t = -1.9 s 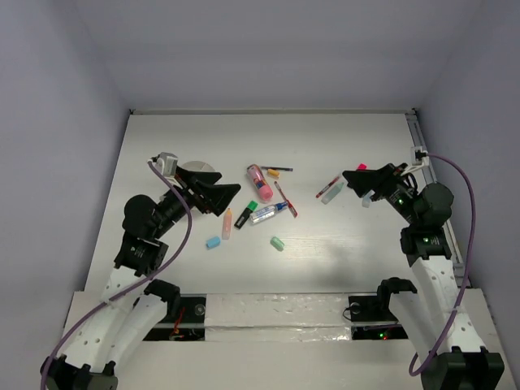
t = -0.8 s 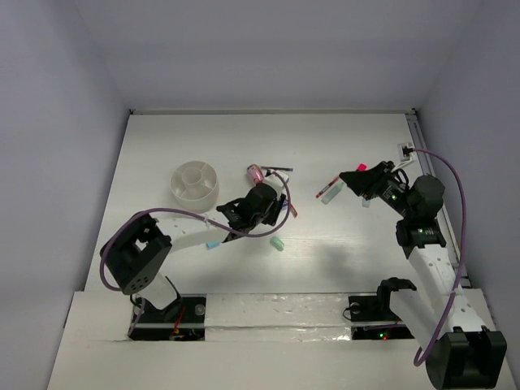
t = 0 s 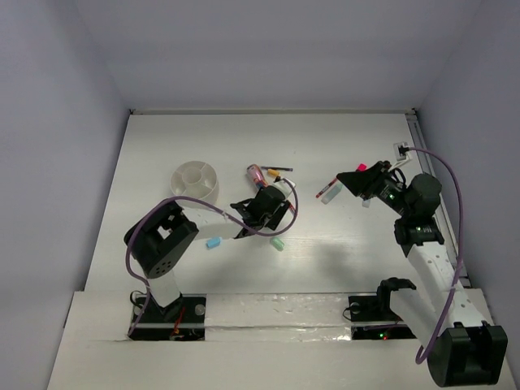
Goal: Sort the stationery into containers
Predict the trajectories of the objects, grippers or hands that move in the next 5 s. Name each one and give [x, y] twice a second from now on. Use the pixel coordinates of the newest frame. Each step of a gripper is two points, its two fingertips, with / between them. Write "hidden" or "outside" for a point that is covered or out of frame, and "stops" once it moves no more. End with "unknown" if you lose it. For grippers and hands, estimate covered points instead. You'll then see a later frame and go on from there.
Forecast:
clear spray bottle with blue cap: hidden hidden [266, 187] [249, 190] [240, 188] [229, 180] [216, 156] [212, 155] [210, 166] [211, 173] [211, 180]
left gripper: [266, 210]/[271, 220] [266, 209]/[271, 218] [261, 199]/[270, 204] [244, 198]/[255, 204] [234, 199]/[249, 206] [218, 196]/[244, 205] [190, 193]/[217, 198] [176, 192]/[207, 196] stops
right gripper: [336, 175]/[341, 180] [328, 179]/[333, 184] [285, 184]/[295, 176] [240, 186]/[254, 174] [228, 187]/[242, 176] [219, 171]/[230, 166] [207, 145]/[217, 149] [204, 144]/[213, 150] [202, 155]/[212, 163] [201, 161]/[212, 170] [212, 174]/[225, 182]

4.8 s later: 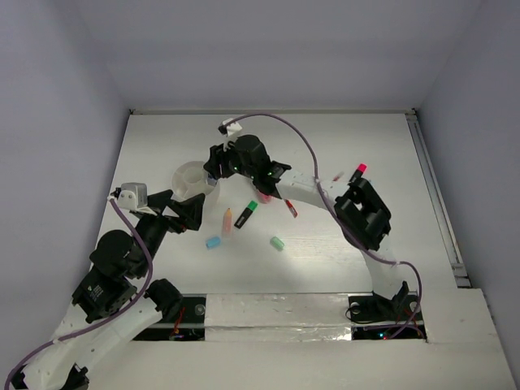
black highlighter with green cap: [246, 214] [246, 214] [246, 214] [246, 214] [245, 214] [247, 214] [250, 216] [239, 214] [214, 202] [193, 182] [188, 172]
left gripper: [172, 190]/[205, 194] [176, 189]/[209, 193] [180, 188]/[212, 193] [180, 187]/[212, 193] [179, 186]/[211, 192] [178, 186]/[210, 192] [178, 186]/[210, 192] [175, 186]/[207, 191] [169, 186]/[201, 190] [151, 189]/[183, 187] [145, 189]/[177, 186]
right gripper: [204, 167]/[215, 177] [229, 187]/[244, 192] [245, 207]/[262, 208] [242, 214]/[256, 212] [239, 211]/[249, 208] [241, 209]/[250, 206] [242, 209]/[252, 206] [231, 205]/[241, 204] [206, 188]/[216, 192] [183, 169]/[194, 165] [178, 161]/[188, 154]

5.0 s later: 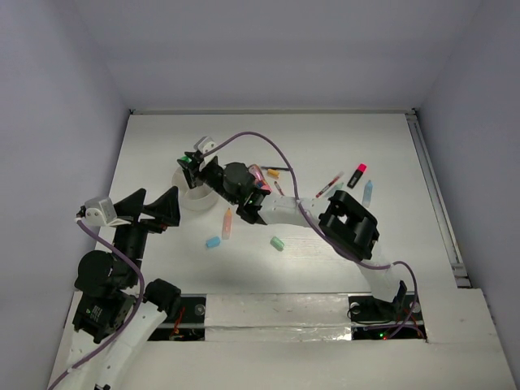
black highlighter with green cap: [188, 172] [190, 175] [193, 177] [194, 181] [194, 191] [193, 195] stops
left gripper: [145, 189]/[177, 186] [145, 189]/[177, 186] [144, 189]/[176, 186] [144, 188]/[176, 186] [144, 188]/[176, 186] [148, 188]/[181, 187] [154, 187]/[186, 188] [157, 188]/[189, 190] stops
right gripper: [178, 161]/[188, 154] [181, 164]/[191, 157] [184, 168]/[194, 159] [185, 172]/[195, 164] [185, 177]/[197, 167] [239, 168]/[252, 163] [308, 157]/[321, 157] [350, 152]/[366, 157] [354, 157]/[374, 163] [354, 165]/[370, 168] [355, 165]/[368, 168]

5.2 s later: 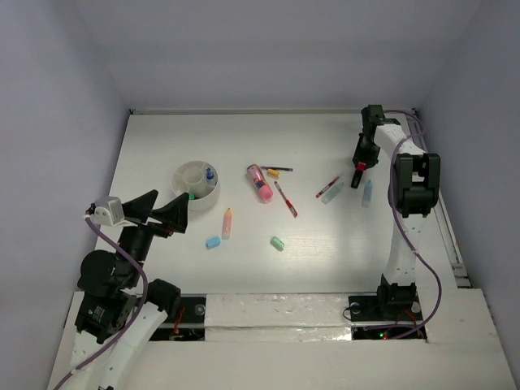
black highlighter with pink cap: [358, 175] [350, 145] [240, 145] [204, 169] [197, 175] [197, 182] [196, 193] [196, 193] [196, 193] hidden hidden
left gripper: [158, 190]/[188, 193] [159, 189]/[190, 192] [155, 188]/[187, 188] [144, 187]/[176, 182] [142, 187]/[175, 181] [142, 187]/[175, 181] [143, 187]/[175, 181] [152, 184]/[184, 181] [170, 182]/[199, 182] [187, 184]/[208, 186] [201, 185]/[219, 188]
right gripper: [355, 164]/[367, 167] [347, 136]/[357, 138] [234, 133]/[245, 131] [196, 161]/[207, 155] [188, 167]/[200, 161] [187, 174]/[200, 166] [199, 176]/[213, 166] [236, 185]/[249, 179] [262, 203]/[275, 200] stops

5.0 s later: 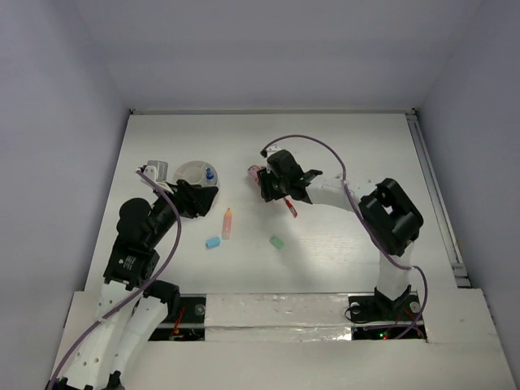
pink-capped tube of pens: [262, 182] [256, 182] [248, 202] [241, 214] [234, 209] [234, 209] [233, 208] [222, 195] [212, 185] stops
left gripper: [201, 185]/[219, 188] [217, 186]/[230, 188] [227, 193]/[239, 195] [230, 201]/[242, 205] [228, 205]/[239, 210] [227, 206]/[238, 210] [225, 205]/[235, 208] [214, 196]/[223, 196] [204, 188]/[211, 188] stops
right gripper: [265, 201]/[276, 197] [263, 200]/[272, 188] [260, 219]/[268, 203] [257, 227]/[262, 208] [252, 223]/[254, 203] [252, 221]/[252, 202] [255, 213]/[252, 195] [255, 204]/[253, 191] [242, 199]/[237, 192] [223, 193]/[234, 171] [214, 188]/[227, 173]

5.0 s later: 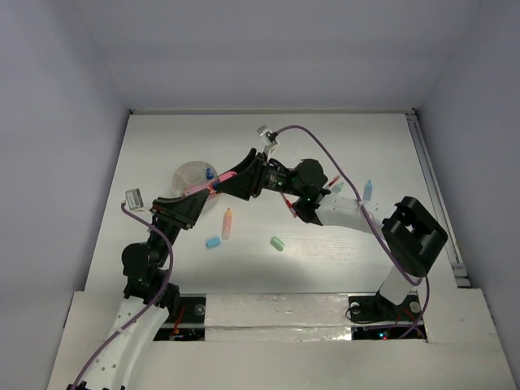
pink-capped tube of pens: [211, 185] [203, 183] [193, 149] [201, 155] [201, 164] [196, 169] [193, 172] stops
left gripper: [202, 190]/[210, 190] [199, 193]/[213, 190] [147, 184]/[173, 181] [147, 193]/[177, 187] stops
right gripper: [214, 188]/[227, 173] [204, 183]/[220, 167] [191, 146]/[206, 136] [195, 155]/[208, 154] [196, 163]/[208, 166] [190, 170]/[206, 172] [188, 175]/[209, 175] [200, 186]/[218, 183] [211, 196]/[225, 191] stops

